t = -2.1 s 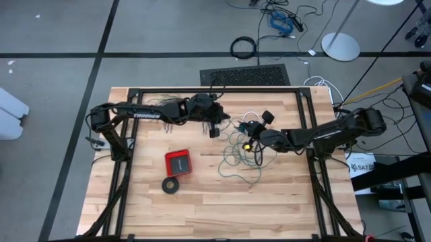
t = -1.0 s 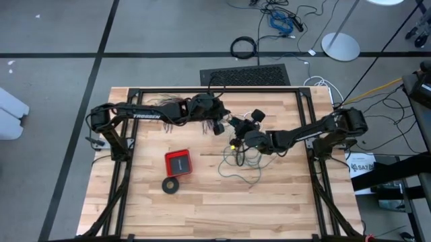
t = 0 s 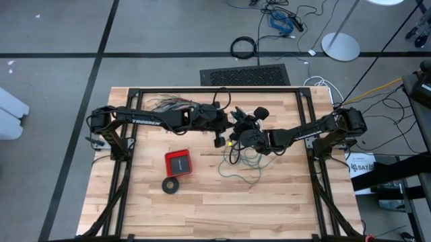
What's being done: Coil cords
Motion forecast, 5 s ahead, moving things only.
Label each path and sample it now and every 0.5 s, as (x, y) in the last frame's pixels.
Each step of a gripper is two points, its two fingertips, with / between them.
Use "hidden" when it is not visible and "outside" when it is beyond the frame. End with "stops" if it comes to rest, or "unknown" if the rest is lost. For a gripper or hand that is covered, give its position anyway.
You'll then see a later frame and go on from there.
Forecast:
robot's left gripper: (234, 126)/(234, 126) (237, 126)/(237, 126) (235, 126)/(235, 126) (239, 125)/(239, 125) (239, 124)/(239, 124) (242, 119)/(242, 119) (244, 115)/(244, 116) (244, 112)/(244, 113) (245, 109)/(246, 113) (244, 110)/(245, 113) (235, 117)/(235, 120)
robot's right gripper: (240, 111)/(240, 111) (237, 111)/(237, 111) (236, 111)/(236, 111) (235, 112)/(235, 112) (235, 109)/(235, 109) (239, 104)/(239, 104) (238, 100)/(238, 100) (243, 102)/(243, 102) (245, 105)/(245, 105) (244, 108)/(244, 108) (249, 111)/(249, 111)

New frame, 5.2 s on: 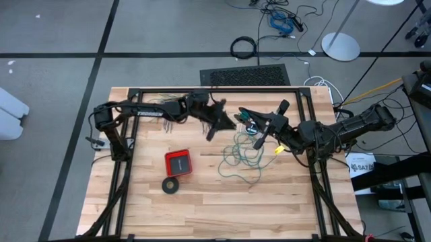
robot's left gripper: (236, 126)/(235, 129) (241, 138)/(240, 143) (244, 142)/(242, 150) (246, 146)/(243, 152) (247, 145)/(244, 152) (249, 145)/(248, 149) (242, 143)/(242, 143) (218, 130)/(218, 130) (211, 125)/(211, 125) (205, 123)/(205, 125) (197, 114)/(199, 125)

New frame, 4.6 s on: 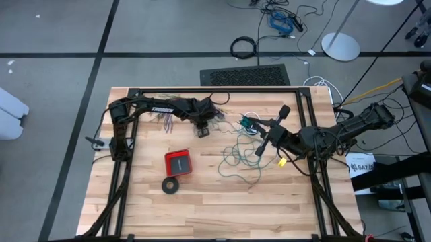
robot's left gripper: (203, 122)/(204, 125) (196, 113)/(198, 124) (186, 114)/(187, 125) (219, 114)/(218, 127) (244, 123)/(242, 137) (250, 128)/(248, 140) (251, 132)/(249, 142) (251, 130)/(250, 140) (248, 129)/(248, 129) (246, 122)/(246, 122) (232, 105)/(232, 105)

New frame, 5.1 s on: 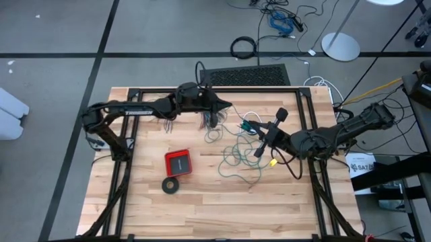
robot's left gripper: (231, 103)/(231, 103) (230, 103)/(230, 103) (233, 105)/(233, 105) (232, 109)/(232, 109) (234, 110)/(234, 110) (238, 121)/(238, 121) (237, 126)/(237, 126) (235, 127)/(236, 133) (240, 126)/(242, 132) (246, 128)/(248, 134) (247, 122)/(248, 128)
robot's right gripper: (249, 121)/(249, 121) (248, 118)/(248, 118) (247, 111)/(247, 111) (244, 109)/(244, 109) (249, 105)/(249, 105) (249, 103)/(249, 103) (248, 106)/(248, 106) (246, 109)/(246, 109) (242, 111)/(242, 111) stops

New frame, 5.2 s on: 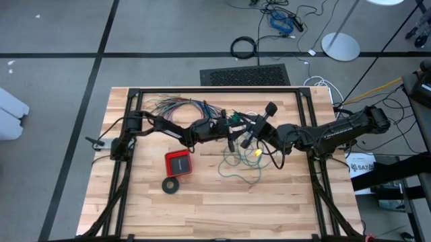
robot's left gripper: (247, 123)/(249, 129) (247, 122)/(247, 125) (246, 120)/(246, 122) (243, 116)/(243, 116) (238, 107)/(238, 107) (234, 107)/(234, 107) (232, 105)/(232, 106) (233, 106)/(233, 106) (233, 110)/(233, 110) (232, 110)/(232, 110) (236, 114)/(236, 114)
robot's right gripper: (239, 113)/(239, 113) (239, 114)/(239, 114) (237, 119)/(237, 119) (241, 120)/(241, 120) (241, 121)/(241, 121) (246, 114)/(246, 114) (240, 117)/(240, 117) (242, 113)/(242, 113) (238, 112)/(238, 112) (241, 109)/(241, 109) (247, 105)/(247, 105)

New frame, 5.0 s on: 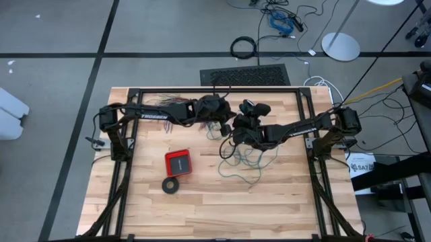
robot's left gripper: (236, 114)/(236, 114) (242, 119)/(242, 119) (249, 120)/(249, 120) (255, 126)/(255, 126) (255, 129)/(255, 129) (255, 130)/(255, 130) (252, 122)/(253, 125) (248, 121)/(248, 124) (246, 125)/(246, 128) stops
robot's right gripper: (247, 105)/(247, 105) (248, 103)/(248, 103) (251, 103)/(251, 103) (255, 102)/(255, 102) (253, 101)/(253, 101) (252, 101)/(252, 101) (255, 103)/(255, 103) (256, 107)/(256, 107) stops

